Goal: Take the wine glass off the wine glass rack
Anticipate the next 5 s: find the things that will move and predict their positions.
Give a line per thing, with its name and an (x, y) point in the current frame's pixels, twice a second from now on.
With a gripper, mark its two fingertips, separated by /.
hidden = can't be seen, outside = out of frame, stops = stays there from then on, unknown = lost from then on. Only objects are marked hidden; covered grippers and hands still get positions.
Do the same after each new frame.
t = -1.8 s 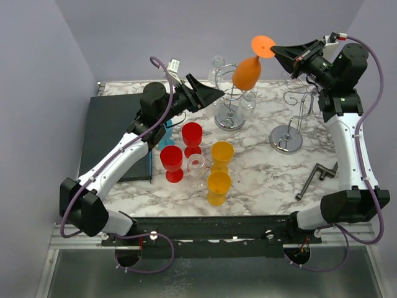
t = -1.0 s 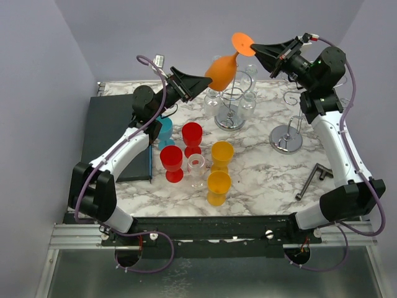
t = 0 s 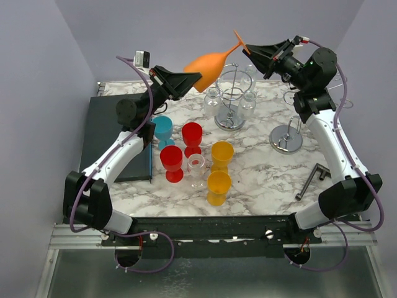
orange wine glass: (211, 66) (206, 74) (224, 105) (236, 135) (243, 161) (247, 170) (248, 174) (249, 176) (251, 180) stops
robot's left gripper: (200, 73)/(200, 73) (197, 79)/(197, 79) (210, 104)/(210, 104) (243, 147)/(243, 147) (253, 172)/(253, 172) (254, 179)/(254, 179) (254, 183)/(254, 183) (253, 184)/(254, 185) (254, 182)/(257, 185) (254, 180)/(261, 187) (255, 174)/(266, 184)
robot's right gripper: (244, 49)/(244, 49) (255, 43)/(256, 61) (281, 34)/(292, 50) (299, 35)/(318, 50) (298, 38)/(318, 52) (323, 47)/(342, 65) (339, 46)/(357, 64) (337, 46)/(355, 64) stops

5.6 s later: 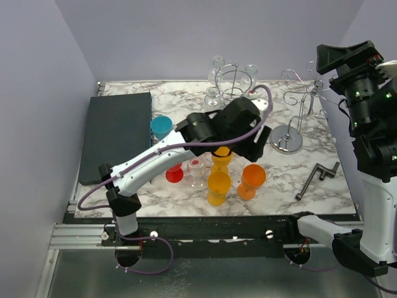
robot's left gripper: (245, 145)/(261, 154) (192, 103)/(209, 102) (190, 90)/(201, 84) (199, 95)/(204, 88) (206, 96)/(210, 89) (210, 96)/(213, 91) (212, 97)/(213, 95) (213, 97)/(213, 96) (213, 96)/(213, 95) (212, 95)/(213, 95) (212, 99)/(213, 98)
robot's right gripper: (319, 45)/(337, 62) (263, 48)/(281, 60) (228, 66)/(246, 73) (226, 76)/(243, 83) (226, 76)/(244, 83) stops

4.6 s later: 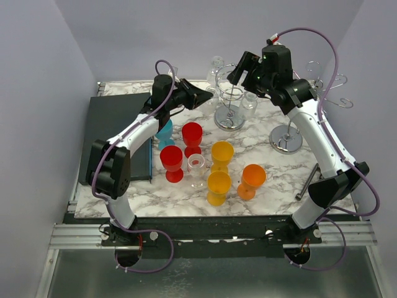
clear wine glass: (210, 101) (207, 102) (203, 101) (196, 88) (195, 70) (194, 61) (194, 59) (194, 59) (203, 61) (227, 67) (245, 106)
robot's left gripper: (212, 95)/(212, 94) (212, 99)/(212, 98) (202, 96)/(202, 95) (191, 79)/(191, 78) (184, 59)/(184, 59) (181, 50)/(180, 49) (179, 49)/(178, 48) (176, 51)/(175, 50) (183, 69)/(169, 54) (185, 89)/(180, 71) (184, 97)/(187, 83)
robot's right gripper: (229, 77)/(247, 84) (229, 77)/(246, 84) (228, 77)/(246, 84) (221, 75)/(237, 83) (212, 76)/(221, 83) (207, 66)/(207, 72) (201, 66)/(196, 70) (197, 64)/(195, 64) (202, 63)/(202, 63) (227, 66)/(228, 67) (246, 111)/(247, 111)

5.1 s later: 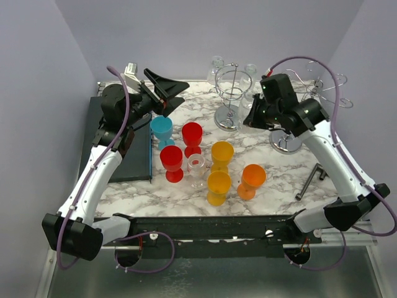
clear wine glass: (249, 116) (247, 133) (244, 145) (243, 151) stops
robot's left gripper: (184, 98)/(188, 84) (184, 101)/(190, 88) (184, 102)/(191, 90) (184, 102)/(192, 90) (184, 102)/(192, 90) (185, 104)/(193, 91) (188, 92)/(197, 80) (192, 80)/(200, 69) (200, 66)/(205, 58) (204, 61)/(208, 55) (209, 61)/(212, 57)
robot's right gripper: (247, 122)/(247, 123) (243, 139)/(244, 139) (239, 143)/(240, 143) (239, 150)/(239, 150) (236, 149)/(241, 149) (232, 139)/(242, 139) (234, 130)/(245, 130) (229, 101)/(245, 103) (232, 73)/(249, 77) stops

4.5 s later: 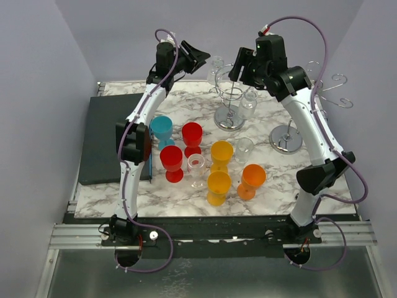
clear wine glass: (216, 71) (216, 71) (216, 70) (217, 69) (218, 69) (218, 68) (216, 67) (215, 65) (213, 64) (211, 62) (199, 62)
robot's left gripper: (204, 61)/(208, 55) (209, 61)/(212, 57) (212, 61)/(213, 59) (212, 60)/(212, 59) (212, 59)/(213, 58) (212, 58)/(213, 58) (212, 54)/(212, 54) (211, 52)/(211, 52) (208, 52)/(208, 52) (204, 49)/(204, 49) (193, 51)/(194, 50)

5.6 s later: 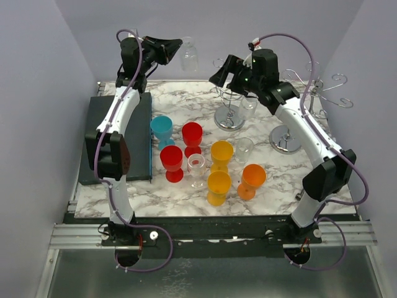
clear wine glass: (189, 55) (187, 53) (189, 53) (190, 53) (194, 55) (197, 57) (206, 59) (213, 69) (213, 98) (185, 139) (167, 160)
robot's left gripper: (179, 41)/(179, 40) (174, 38)/(174, 37) (175, 37)/(175, 37) (175, 35)/(174, 34) (176, 40)/(176, 39) (178, 41)/(177, 41) (183, 56)/(174, 40) (176, 82)/(179, 63) (147, 85)/(162, 73) (119, 64)/(138, 51) (113, 55)/(133, 40)
robot's right gripper: (210, 80)/(227, 85) (211, 74)/(220, 82) (204, 70)/(207, 78) (199, 68)/(199, 75) (199, 66)/(196, 68) (198, 64)/(195, 64) (205, 63)/(205, 63) (212, 69)/(212, 69) (212, 96)/(213, 96) (179, 145)/(180, 145) (161, 172)/(162, 171)

